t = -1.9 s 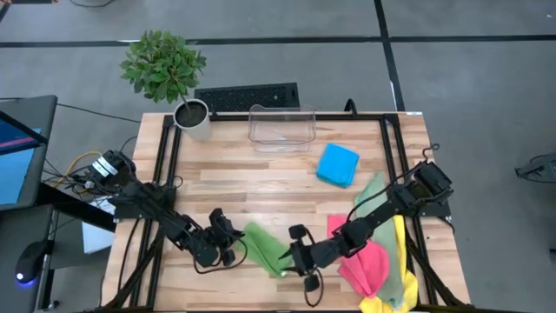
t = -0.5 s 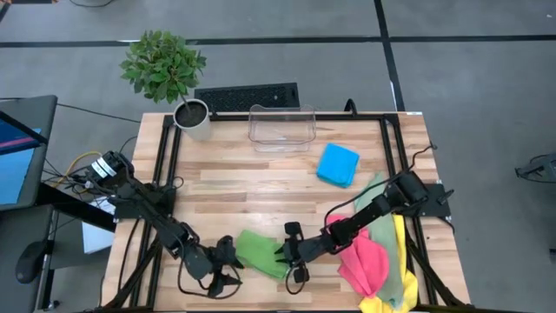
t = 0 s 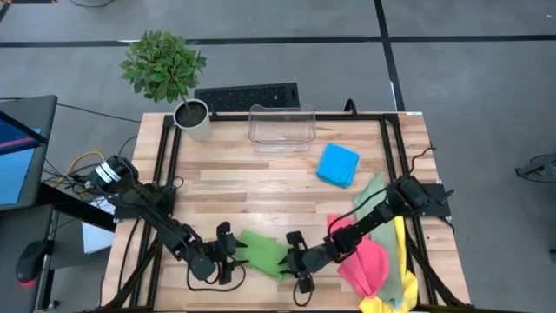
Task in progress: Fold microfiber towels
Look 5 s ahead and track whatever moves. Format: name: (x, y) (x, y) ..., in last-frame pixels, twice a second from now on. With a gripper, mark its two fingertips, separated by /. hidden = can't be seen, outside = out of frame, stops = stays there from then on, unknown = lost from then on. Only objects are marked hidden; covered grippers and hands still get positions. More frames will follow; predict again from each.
bright green towel: (264, 255) (268, 258) (269, 258) (273, 256) (283, 224) (285, 224) (285, 225) (284, 225) (284, 225) (307, 205) (330, 185)
robot's left gripper: (248, 248)/(248, 261) (248, 255)/(249, 263) (251, 244)/(252, 253) (253, 239)/(256, 248) (263, 222)/(266, 230) (263, 209)/(267, 220) (256, 207)/(264, 216) (257, 214)/(265, 224) stops
robot's right gripper: (281, 274)/(279, 266) (289, 271)/(288, 264) (278, 261)/(278, 255) (282, 259)/(282, 253) (296, 221)/(296, 215) (312, 208)/(313, 199) (309, 216)/(317, 207) (302, 223)/(310, 217) (305, 223)/(305, 222) (334, 199)/(334, 198) (345, 169)/(345, 168)

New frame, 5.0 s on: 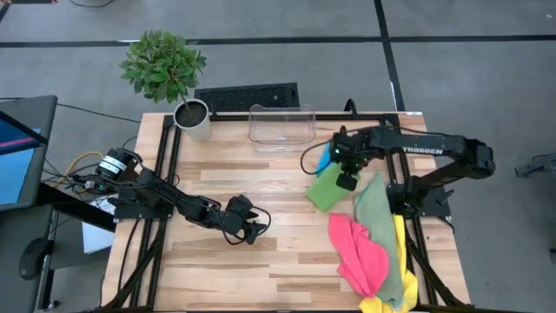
bright green towel: (330, 185) (333, 177) (336, 168) (339, 161) stops
robot's left gripper: (259, 216)/(266, 226) (257, 215)/(264, 226) (256, 214)/(264, 224) (256, 213)/(263, 223) (256, 213)/(263, 223) (265, 215)/(270, 226) (287, 201)/(289, 215) (332, 217)/(331, 232) (334, 211)/(333, 226) (329, 215)/(328, 223) (323, 219)/(323, 219)
robot's right gripper: (345, 169)/(345, 168) (350, 149)/(350, 148) (350, 145)/(350, 145) (345, 141)/(345, 138) (342, 144)/(342, 132) (359, 186)/(364, 176) (372, 232)/(377, 223) (385, 246)/(391, 236) (383, 248)/(388, 238) (381, 248)/(386, 238) (379, 249)/(384, 239)

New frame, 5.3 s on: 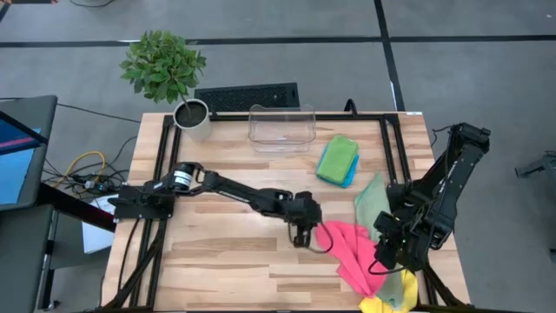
pink towel: (354, 255) (333, 249) (317, 243) (315, 238) (315, 236) (315, 236) (315, 236) (309, 234) (303, 222) (299, 198) (293, 195)
robot's left gripper: (316, 226)/(316, 226) (285, 238)/(285, 238) (263, 225)/(263, 225) (268, 208)/(268, 208) (268, 203)/(268, 203) (269, 202)/(269, 202) (268, 204)/(268, 204) (264, 213)/(264, 213) (256, 217)/(256, 217) (256, 166)/(256, 166) (243, 173)/(243, 173)
robot's right gripper: (375, 247)/(380, 237) (361, 235)/(367, 225) (336, 259)/(337, 246) (306, 272)/(304, 261) (290, 269)/(288, 258) (286, 262)/(285, 251) (288, 259)/(288, 257) (312, 264)/(312, 264) (319, 231)/(319, 231) (316, 179)/(316, 179) (315, 190)/(315, 190)

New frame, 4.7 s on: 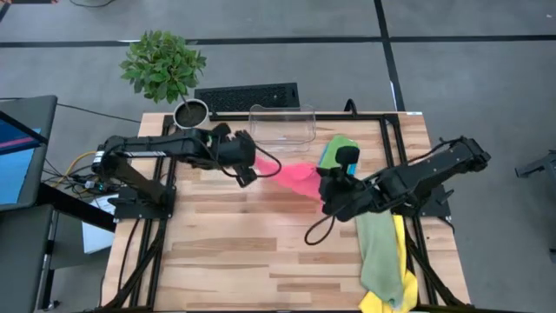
pink towel: (295, 178) (292, 206) (293, 219) stops
robot's left gripper: (248, 154)/(248, 154) (245, 199)/(245, 199) (254, 216)/(254, 216) (260, 203)/(260, 203) (257, 208)/(257, 208) (256, 205)/(256, 205) (257, 198)/(260, 204) (267, 216)/(269, 223) (264, 217)/(265, 221) stops
robot's right gripper: (318, 169)/(318, 169) (315, 216)/(315, 216) (317, 241)/(317, 240) (325, 228)/(325, 227) (325, 220)/(326, 219) (326, 221)/(328, 218) (333, 218)/(339, 207) (333, 216)/(339, 205) (326, 218)/(332, 207) (328, 213)/(329, 213) (334, 214)/(334, 213)

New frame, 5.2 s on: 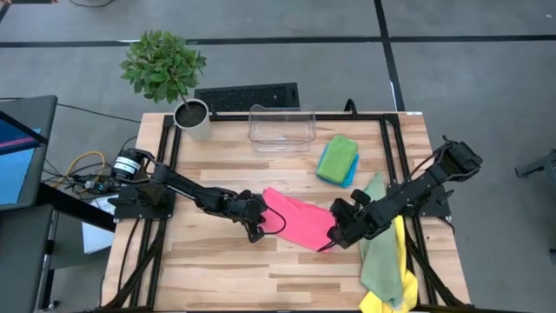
robot's left gripper: (265, 221)/(265, 221) (265, 221)/(265, 221) (263, 222)/(263, 222) (257, 225)/(257, 225) (262, 226)/(262, 226) (268, 190)/(270, 196) stops
robot's right gripper: (335, 213)/(335, 212) (336, 215)/(338, 213) (320, 228)/(325, 219) (312, 245)/(316, 238) (314, 245)/(317, 235) (315, 242)/(318, 233) (315, 242)/(318, 234) (316, 242)/(318, 233) (316, 242)/(319, 234) stops

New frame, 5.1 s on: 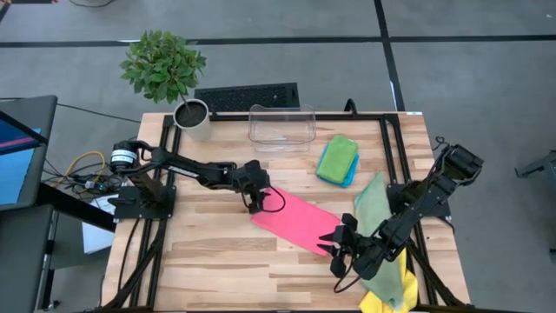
pink towel: (296, 223) (296, 223) (297, 222) (297, 222) (296, 222) (296, 221) (296, 221) (296, 220) (294, 219) (290, 217) (287, 216)
robot's left gripper: (269, 187)/(270, 194) (270, 183)/(271, 190) (274, 184)/(274, 187) (272, 186)/(273, 190) (273, 184)/(273, 187) (275, 184)/(275, 184) (274, 185)/(275, 191) (275, 188)/(275, 188) (270, 182)/(270, 182) (264, 189)/(264, 189) (258, 195)/(258, 195)
robot's right gripper: (317, 245)/(319, 238) (317, 246)/(319, 238) (317, 246)/(319, 238) (319, 248)/(321, 241) (319, 248)/(321, 241) (319, 249)/(321, 242) (319, 249)/(321, 241) (319, 249)/(321, 241) (319, 249)/(322, 242) (313, 240)/(316, 233) (308, 220)/(312, 214)

